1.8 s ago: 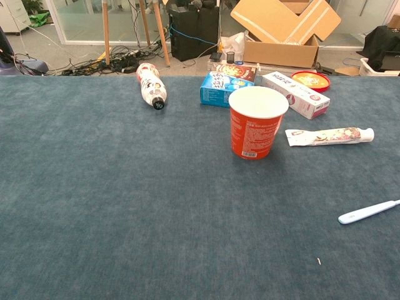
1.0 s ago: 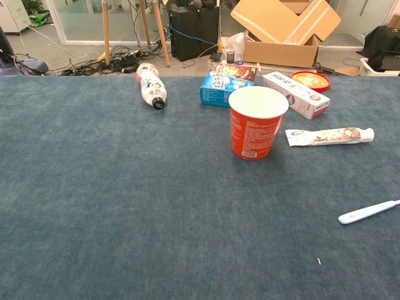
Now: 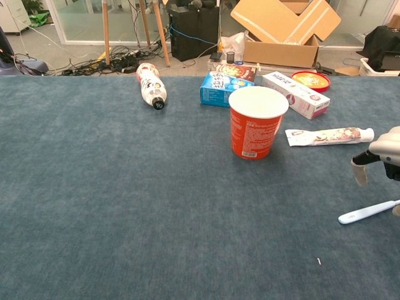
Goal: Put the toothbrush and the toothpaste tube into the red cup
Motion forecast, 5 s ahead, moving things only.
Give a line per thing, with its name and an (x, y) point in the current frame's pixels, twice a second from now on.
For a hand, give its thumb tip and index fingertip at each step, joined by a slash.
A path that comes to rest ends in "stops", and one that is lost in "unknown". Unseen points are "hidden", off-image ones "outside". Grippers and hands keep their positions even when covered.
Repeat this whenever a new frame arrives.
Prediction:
light blue toothbrush: (379, 208) (379, 208) (379, 208) (379, 208) (379, 208) (379, 209) (380, 206) (371, 178) (339, 130) (301, 84) (263, 66)
five-fingered robot hand: (393, 211)/(364, 186) (382, 220)/(363, 201) (373, 222)/(360, 207) (367, 224)/(356, 210) (363, 224)/(355, 211) (360, 223)/(355, 211) (359, 216)/(356, 205) (348, 185)/(346, 173) (320, 134)/(318, 119) (284, 85)/(283, 67) (247, 64)/(247, 47)

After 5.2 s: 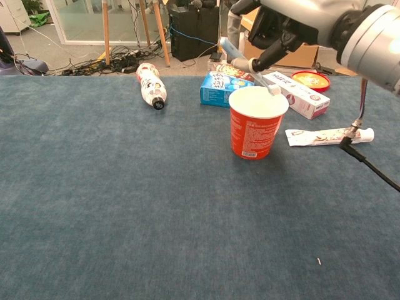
light blue toothbrush: (248, 66) (249, 89) (254, 108) (253, 120) stops
five-fingered robot hand: (232, 62)/(233, 47) (233, 83)/(236, 71) (247, 98)/(248, 82) (260, 97)/(250, 62) (319, 91)/(303, 55) (358, 104)/(341, 75) (354, 137)/(339, 112) (340, 149)/(326, 126) (313, 146)/(306, 130) stops

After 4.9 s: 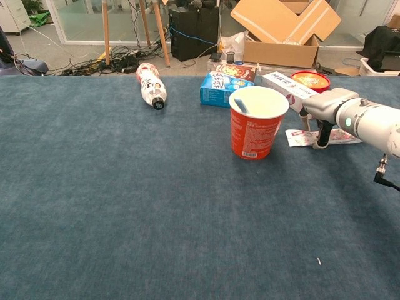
white toothpaste tube: (330, 136) (330, 137) (329, 135) (331, 129) (332, 125) (329, 118) (322, 101) (327, 78) (327, 51) (316, 30) (294, 37)
five-fingered robot hand: (314, 147)/(308, 132) (314, 147)/(309, 132) (314, 143)/(311, 130) (318, 134)/(314, 122) (321, 127)/(318, 115) (321, 117)/(319, 103) (327, 102)/(321, 88) (333, 78)/(327, 64) (335, 49)/(329, 34) (327, 25)/(320, 10) (304, 33)/(299, 19)

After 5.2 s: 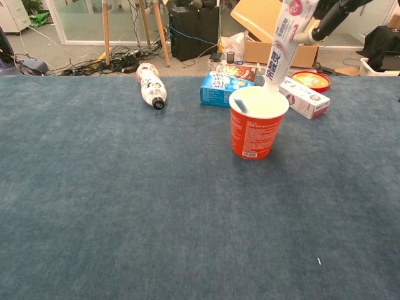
white toothpaste tube: (285, 41) (279, 59) (271, 78) (264, 93) (256, 101) (249, 110) (248, 111) (248, 114) stops
five-fingered robot hand: (294, 37)/(289, 24) (285, 59)/(280, 45) (276, 77)/(271, 64) (267, 90)/(264, 78) (260, 94)/(257, 85) (254, 102)/(251, 91) (253, 103)/(249, 91) (257, 105)/(255, 98) (267, 99)/(268, 91) (280, 86)/(279, 79) outside

